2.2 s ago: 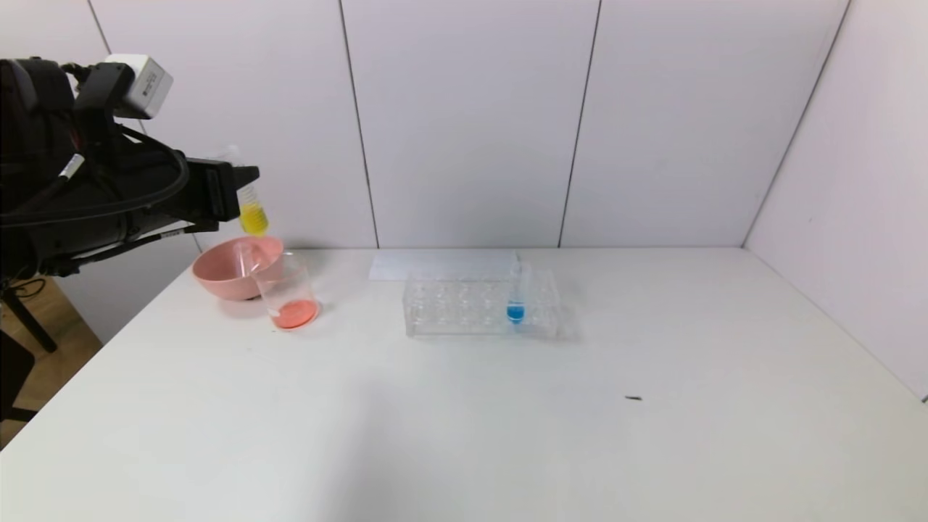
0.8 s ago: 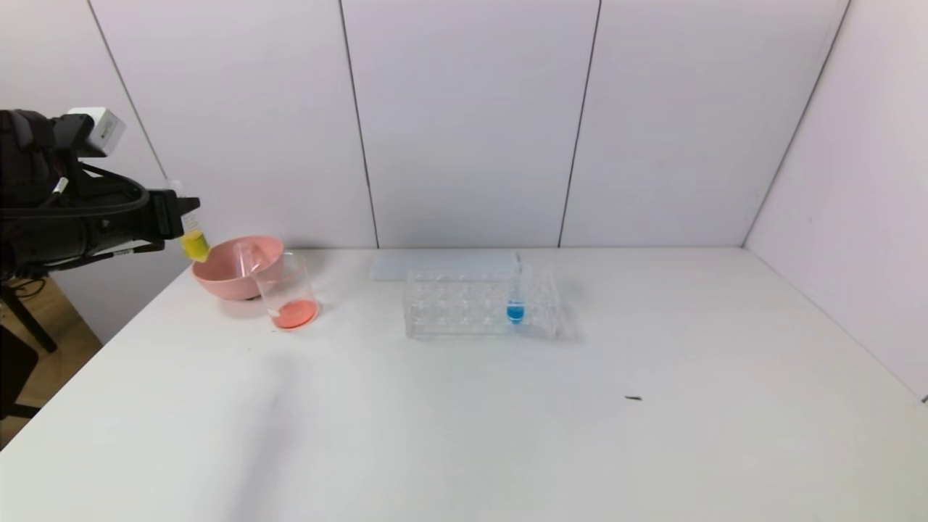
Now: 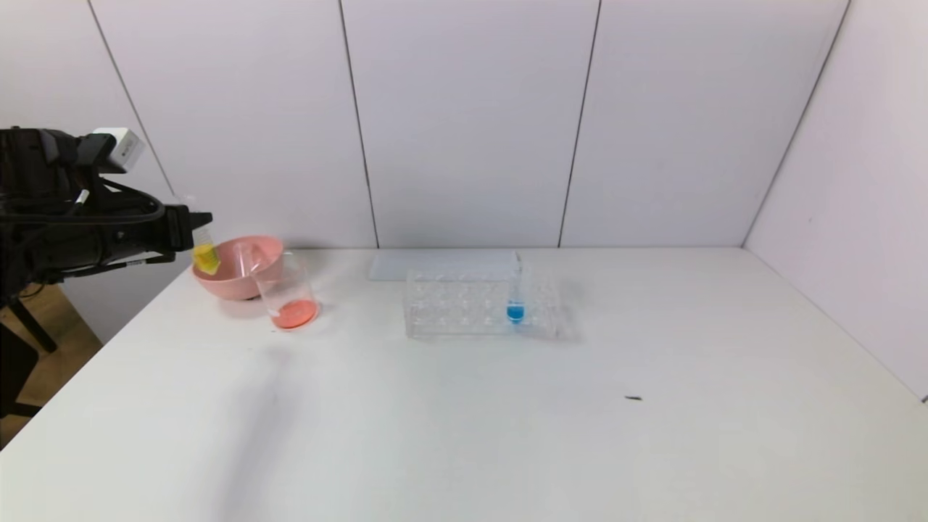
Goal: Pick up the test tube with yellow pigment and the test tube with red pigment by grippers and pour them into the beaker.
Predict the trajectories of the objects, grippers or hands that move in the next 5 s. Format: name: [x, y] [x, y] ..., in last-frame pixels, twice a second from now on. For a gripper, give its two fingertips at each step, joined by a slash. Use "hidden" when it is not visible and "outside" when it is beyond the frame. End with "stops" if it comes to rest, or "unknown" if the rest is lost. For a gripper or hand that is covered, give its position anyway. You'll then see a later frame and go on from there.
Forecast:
test tube with yellow pigment: [196, 235] [197, 240] [198, 245] [199, 248] [200, 249] [201, 249] [199, 252] [194, 256] [190, 259] stops
robot's left gripper: [187, 217]/[203, 217] [194, 227]/[209, 228] [194, 231]/[209, 232] [190, 231]/[205, 232] [187, 228]/[201, 229] [193, 228]/[207, 229] [204, 235]/[216, 238] [200, 238]/[212, 242] [193, 239]/[204, 244] [194, 242]/[203, 248] [198, 246]/[206, 253]

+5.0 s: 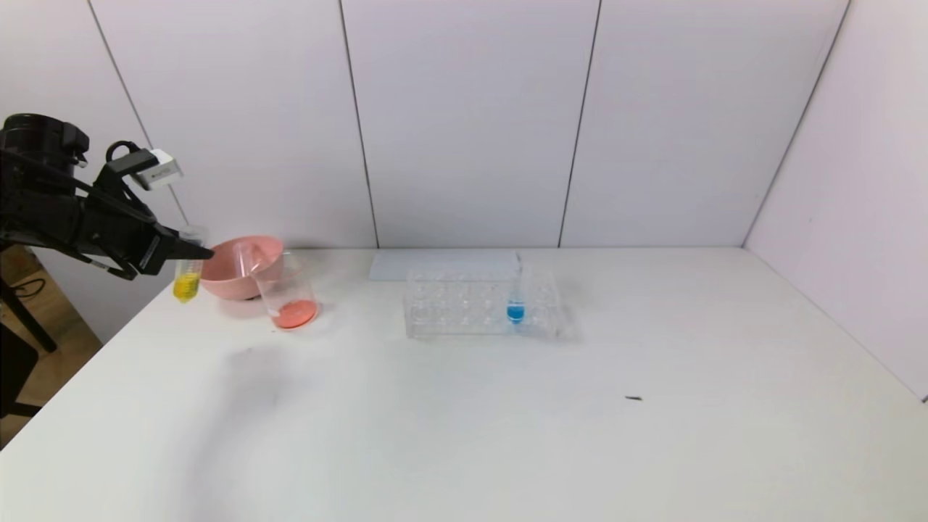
test tube with yellow pigment: [190, 264] [193, 265] [195, 266] [192, 266] [186, 265] [189, 263] [194, 263] [204, 264] [210, 266] stops
robot's left gripper: [198, 246]/[206, 253] [208, 245]/[215, 252] [209, 246]/[215, 254] [204, 249]/[210, 257] [198, 248]/[203, 257] [197, 247]/[202, 256] [207, 247]/[212, 256] [217, 250]/[222, 259] [222, 251]/[227, 260] [223, 254]/[228, 263] [230, 253]/[235, 263]

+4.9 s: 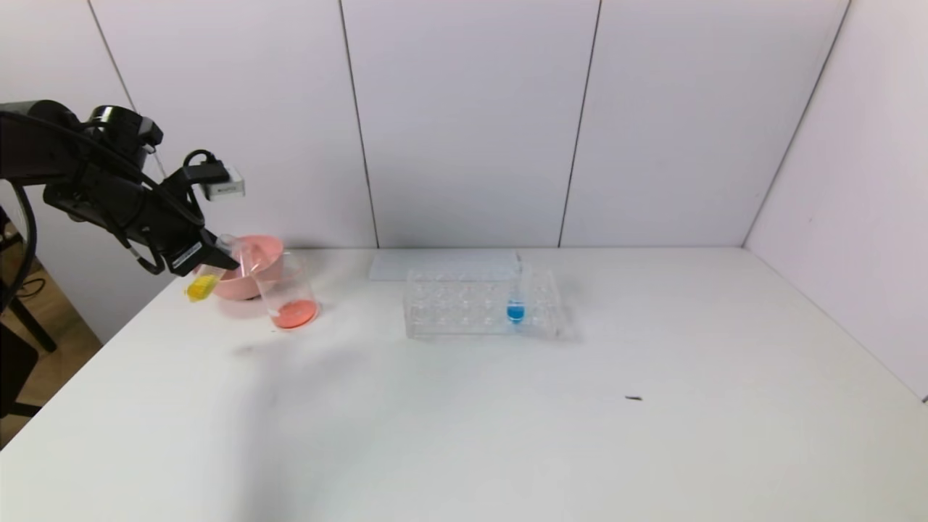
test tube with yellow pigment: [215, 268] [219, 265] [222, 262] [213, 264] [217, 259] [223, 253] stops
robot's left gripper: [227, 254]/[233, 263] [232, 253]/[238, 262] [235, 250]/[240, 259] [227, 252]/[232, 262] [232, 240]/[236, 251] [238, 240]/[242, 251] stops

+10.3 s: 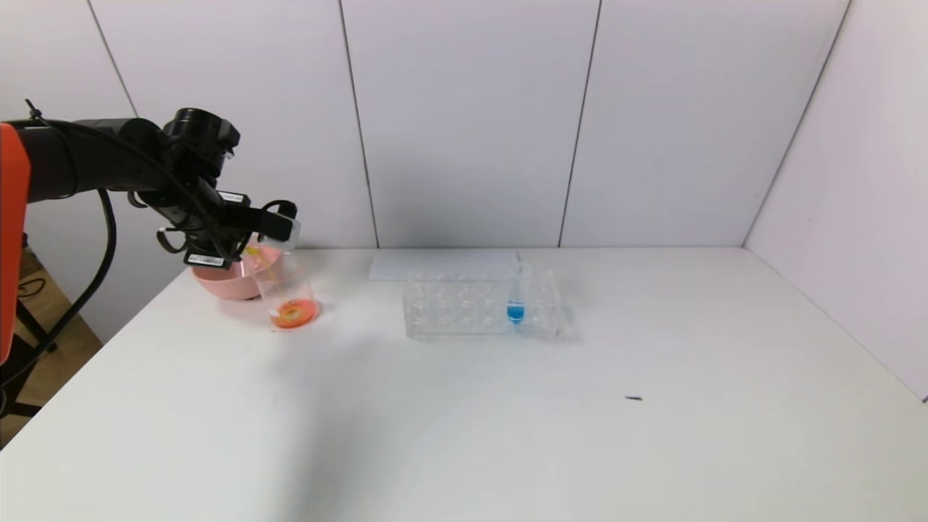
robot's left gripper: [243, 242]/[239, 256] [245, 243]/[240, 256] [244, 243]/[239, 256] [244, 242]/[239, 255] [245, 242]/[239, 255] [246, 242]/[240, 255] [243, 242]/[237, 255] [240, 238]/[234, 252] [236, 233]/[235, 247] [239, 229]/[245, 242] [243, 222]/[254, 231]

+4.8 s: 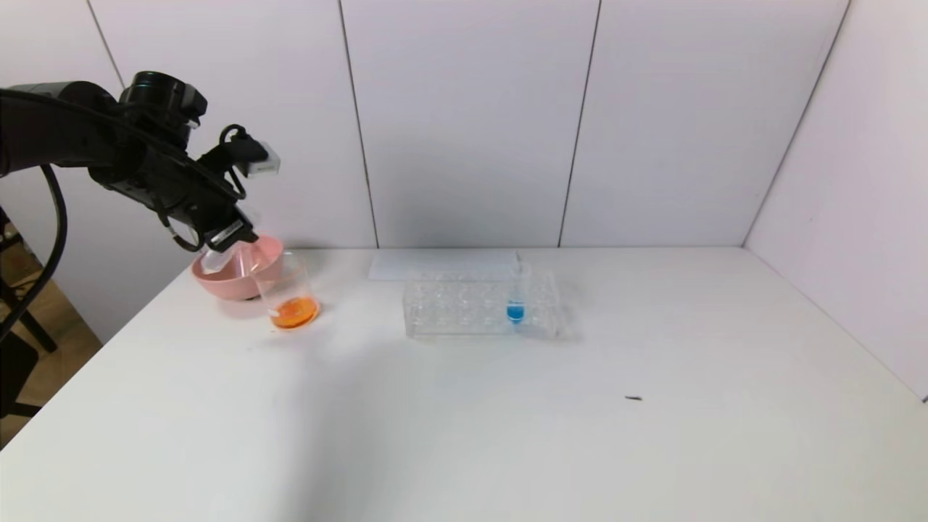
test tube with yellow pigment: [232, 241] [238, 221] [239, 194] [197, 194] [183, 200] [189, 212] [204, 225] [217, 235] [232, 244] [241, 256] [244, 260]
robot's left gripper: [242, 226]/[251, 237] [242, 207]/[255, 213] [237, 176]/[252, 178] [192, 171]/[209, 172] [181, 182]/[197, 181] [179, 197]/[195, 196] [194, 208]/[209, 207] [212, 217]/[225, 216] [226, 228]/[239, 227] [237, 241]/[249, 239] [233, 243]/[255, 241]

